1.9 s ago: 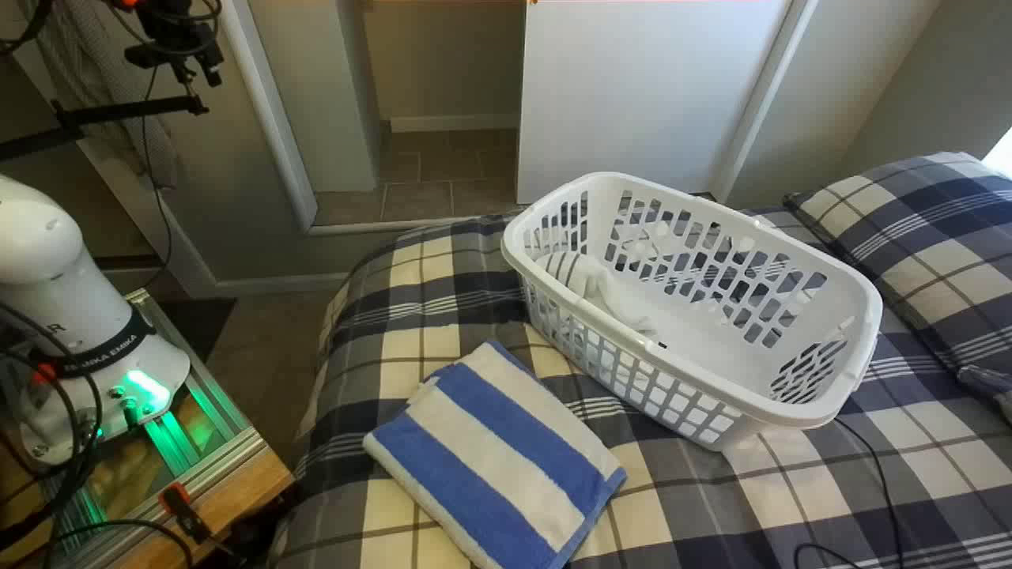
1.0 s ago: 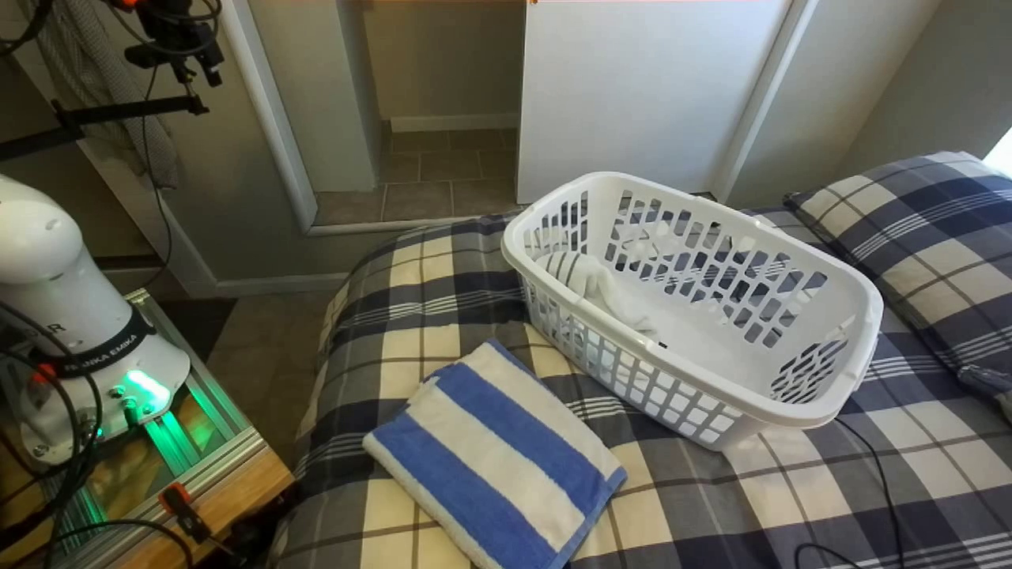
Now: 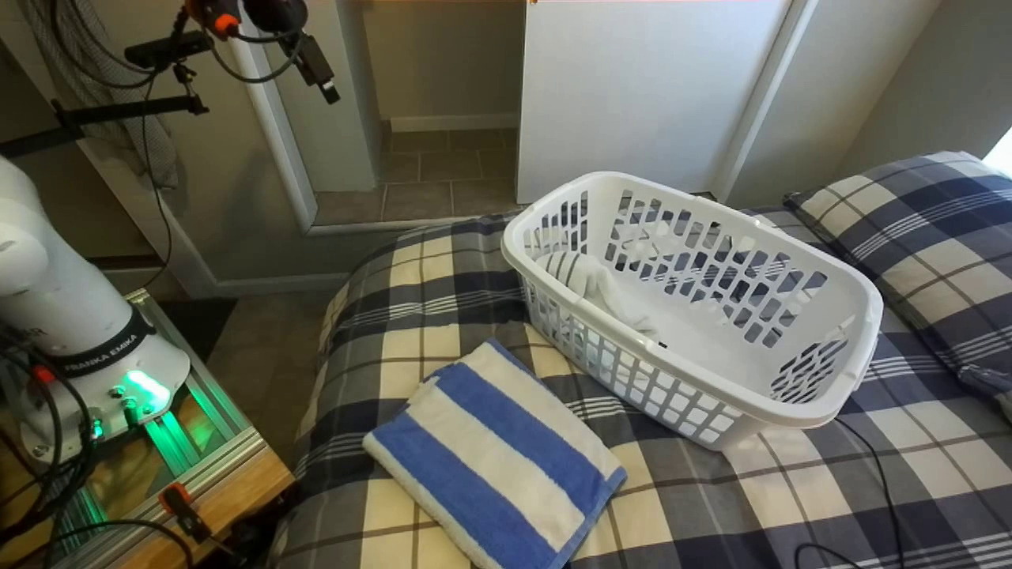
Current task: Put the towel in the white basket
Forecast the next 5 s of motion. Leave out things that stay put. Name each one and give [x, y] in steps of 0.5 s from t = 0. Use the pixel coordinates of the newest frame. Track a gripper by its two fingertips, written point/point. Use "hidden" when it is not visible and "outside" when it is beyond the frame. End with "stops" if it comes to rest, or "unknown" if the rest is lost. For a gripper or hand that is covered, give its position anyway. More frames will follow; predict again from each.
gripper: [336, 101]/[317, 85] [385, 166]/[372, 148] [416, 228]/[407, 207] [437, 277]/[430, 256] [447, 303]/[439, 281] [447, 303]/[440, 281] [457, 341]/[450, 321] [471, 367]/[463, 347] [477, 377]/[465, 359] [481, 386]/[465, 369] [480, 388]/[457, 372]

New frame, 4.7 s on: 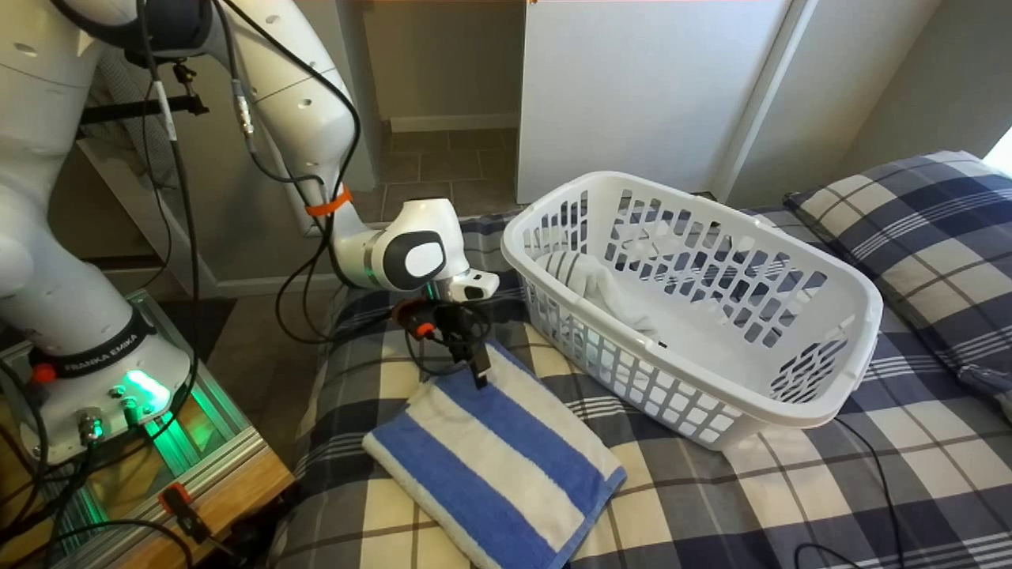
blue and white striped towel: [495, 455] [495, 455] [495, 455] [494, 454] [492, 452] [494, 427] [496, 396] [495, 379] [508, 336] [516, 270] [495, 221]
gripper: [482, 385]/[463, 369] [484, 389]/[462, 374] [501, 391]/[483, 379] [490, 391]/[486, 387] [478, 386]/[477, 384] [482, 349]/[481, 346] [481, 305]/[480, 302] [478, 296]/[477, 292] [497, 256]/[496, 253] [501, 159]/[500, 157] [479, 73]/[477, 73]

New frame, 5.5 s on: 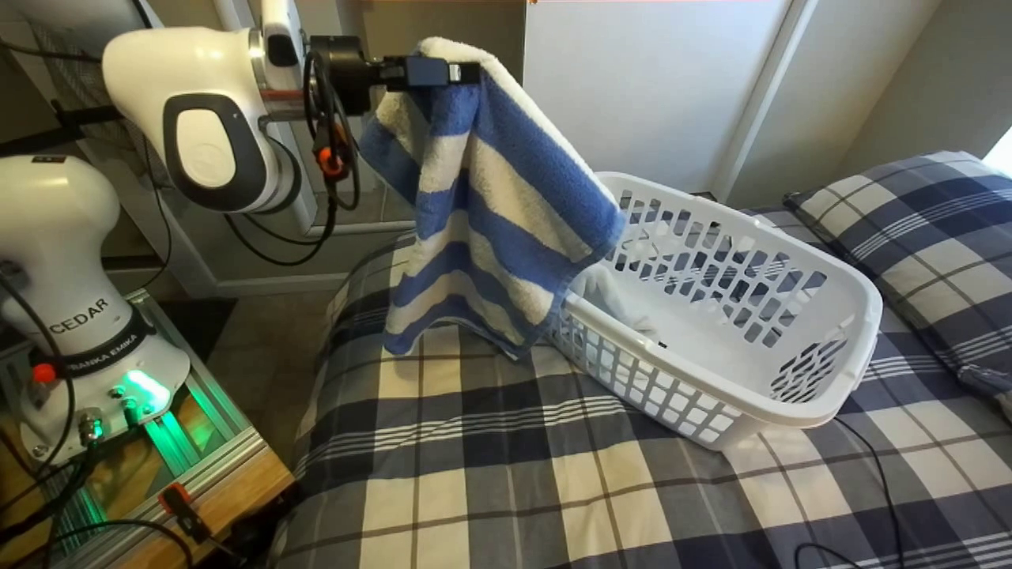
blue and white striped towel: [487, 205] [524, 173] [560, 140] [595, 117] [610, 130] [604, 130] [597, 123] [615, 138] [626, 184] [633, 235] [623, 268]
gripper: [478, 72]/[476, 73] outside outside outside outside outside outside outside [714, 52]/[712, 50] [719, 132]/[717, 130] [709, 168]/[700, 162]

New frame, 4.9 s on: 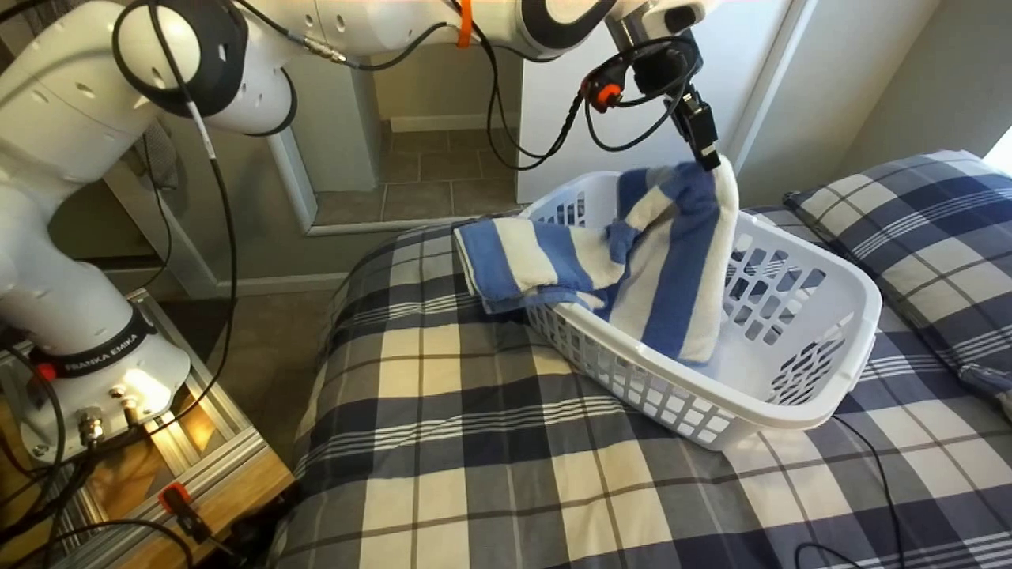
blue and white striped towel: [625, 264] [610, 292] [609, 294] [609, 294] [609, 294] [609, 294] [609, 295] [609, 294] [611, 291] stops
gripper: [714, 167]/[708, 162] [682, 153]/[658, 155] [641, 185]/[600, 180] [602, 188]/[558, 177] [586, 194]/[542, 178] [544, 226]/[507, 202] [546, 257]/[506, 231] [543, 272]/[507, 253] [545, 267]/[532, 261] [571, 246]/[567, 245] [601, 194]/[597, 193]

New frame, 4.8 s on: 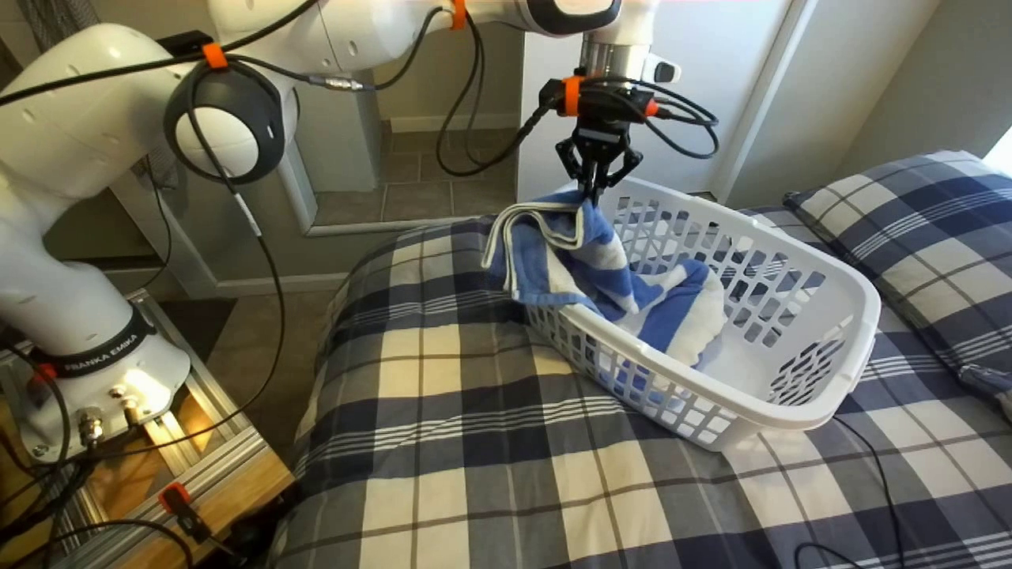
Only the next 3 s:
gripper: [592, 210]/[587, 209] [619, 185]/[615, 184] [653, 190]/[650, 188] [606, 213]/[596, 200] [551, 212]/[524, 189] [541, 220]/[500, 200] [601, 157]/[545, 153]

